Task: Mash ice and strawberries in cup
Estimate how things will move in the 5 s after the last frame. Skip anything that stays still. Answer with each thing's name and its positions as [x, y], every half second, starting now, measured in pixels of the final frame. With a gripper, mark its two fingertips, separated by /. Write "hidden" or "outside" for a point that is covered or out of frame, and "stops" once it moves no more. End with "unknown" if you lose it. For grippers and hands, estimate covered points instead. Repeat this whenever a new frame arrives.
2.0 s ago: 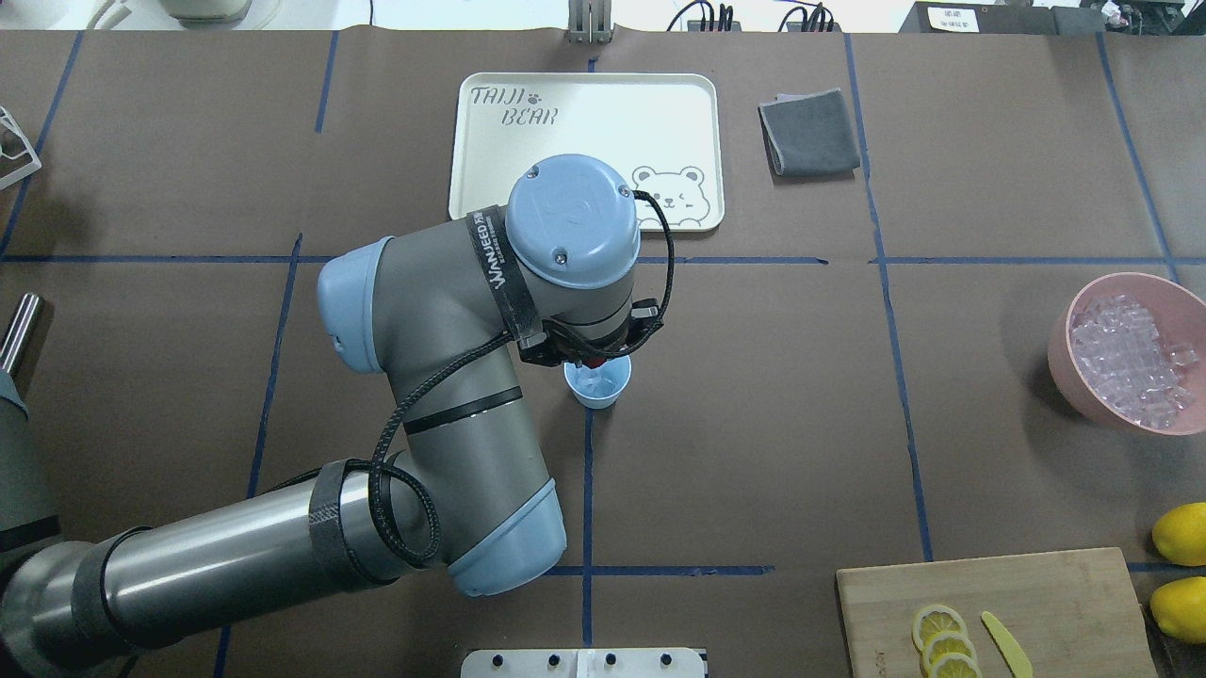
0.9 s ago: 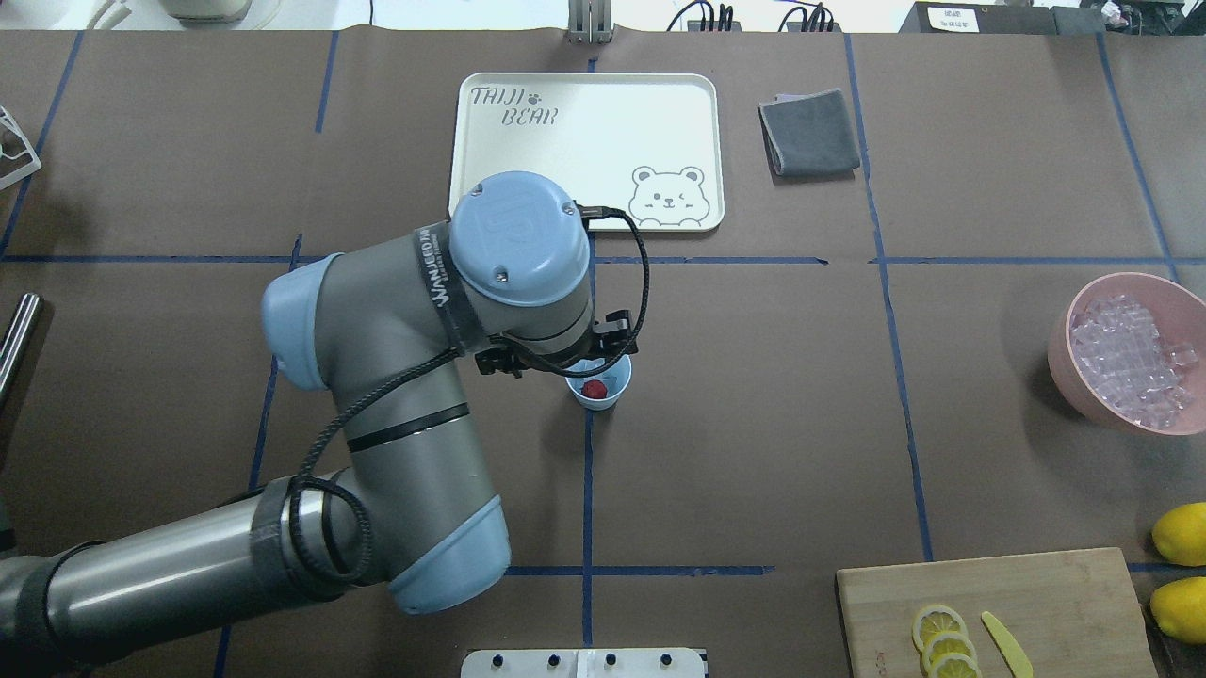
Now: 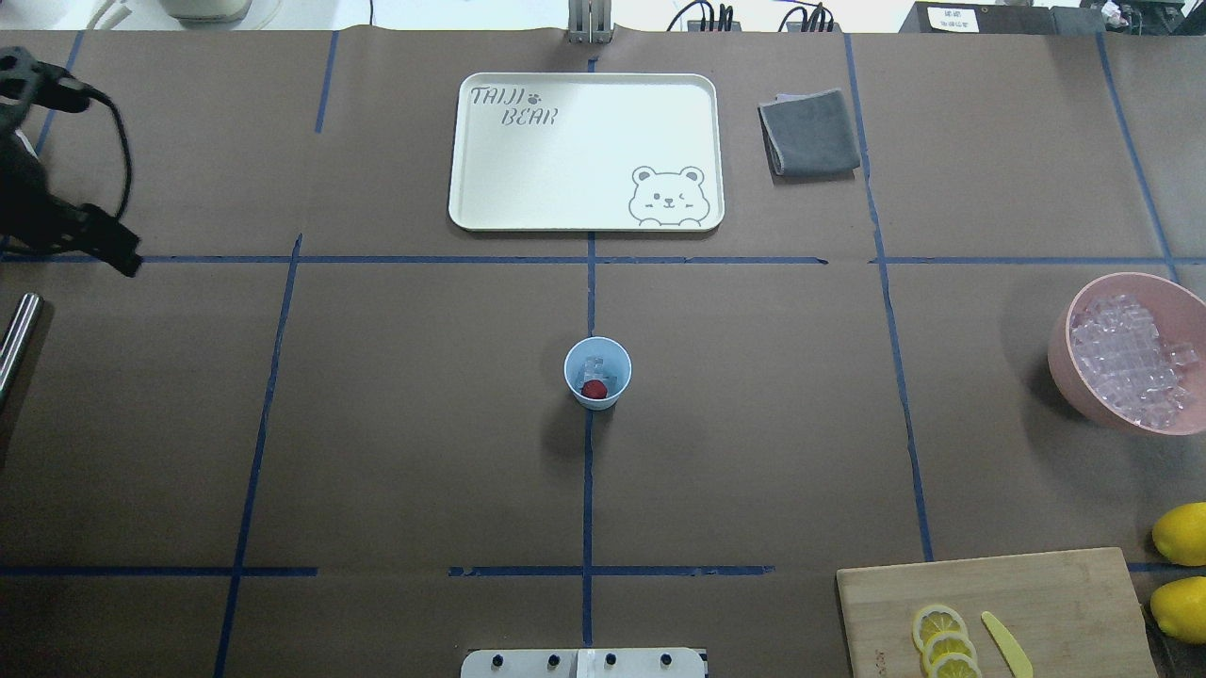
steel muddler with black tip: [6, 367] [6, 367] [6, 367] [6, 367] [6, 367] [8, 367] [42, 334] [126, 264] [255, 177] [363, 160] [432, 189]
robot's left gripper: [41, 245]/[123, 267] outside outside outside/[15, 316] outside/[44, 335] outside/[41, 333] [38, 304]/[57, 307] [138, 203]/[152, 212] [289, 101]/[300, 116] [389, 105]/[396, 128] [472, 176]/[480, 202]

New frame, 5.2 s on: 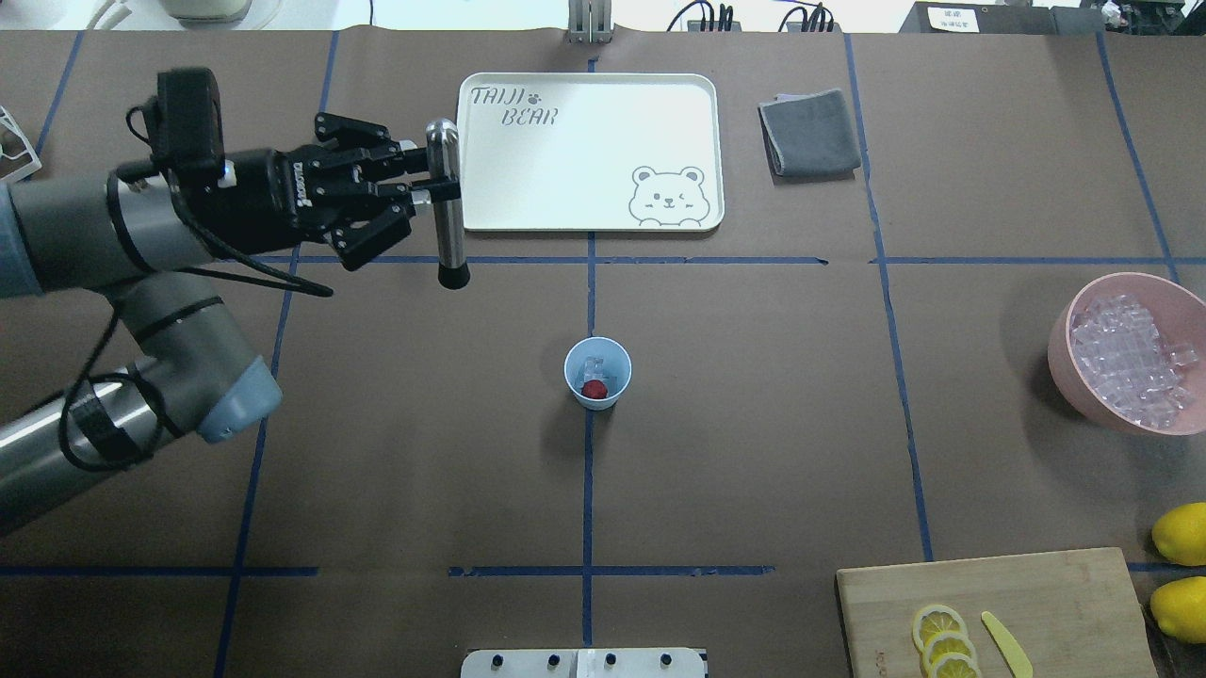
steel muddler with black tip: [447, 203] [547, 311] [589, 329] [605, 336] [608, 343] [611, 329] [619, 300] [614, 285] [522, 271] [362, 254] [131, 214]
robot's left gripper: [509, 225]/[518, 251] [573, 290]/[585, 315] [605, 291]/[618, 315] [611, 297]/[625, 320] [610, 312]/[623, 334] [615, 292]/[629, 315] [634, 246]/[651, 271] [638, 234]/[657, 259] [557, 260]/[574, 284] [388, 216]/[403, 239] [150, 163]/[170, 183]

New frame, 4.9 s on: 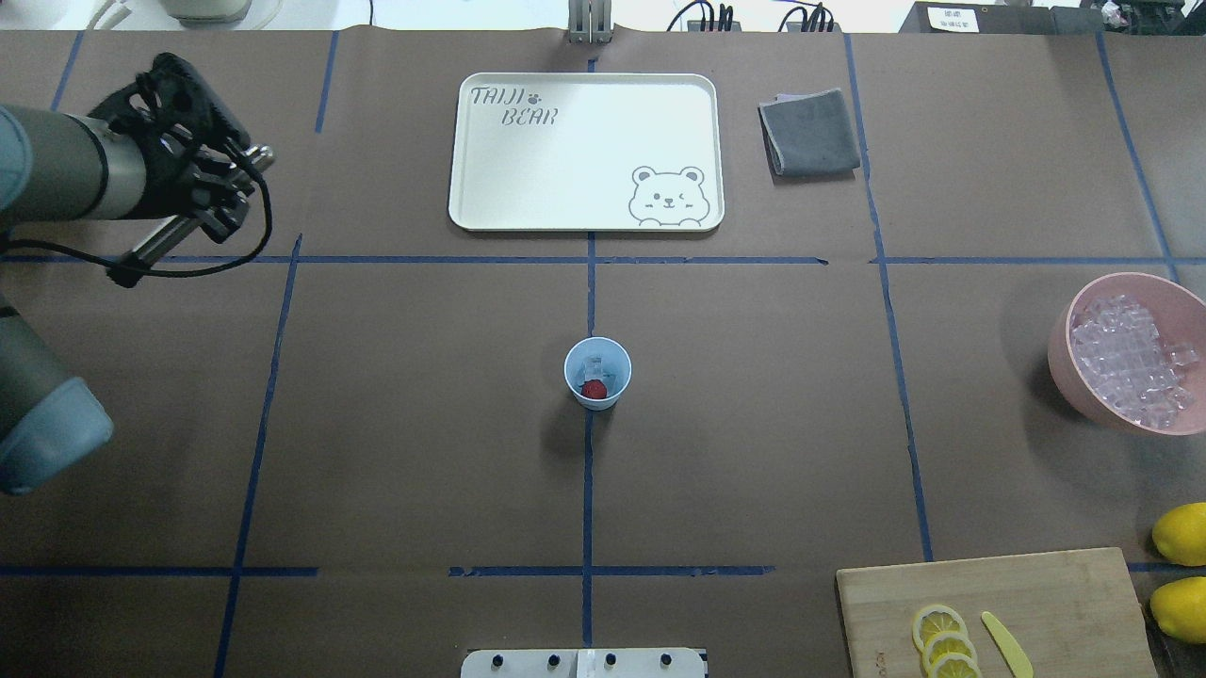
steel muddler with black tip: [192, 217] [41, 211] hidden hidden hidden [10, 407] stops
robot's left gripper: [211, 168]/[229, 189] outside outside outside outside/[12, 341] [11, 364]/[35, 365] outside/[47, 362] outside/[23, 348] outside outside outside

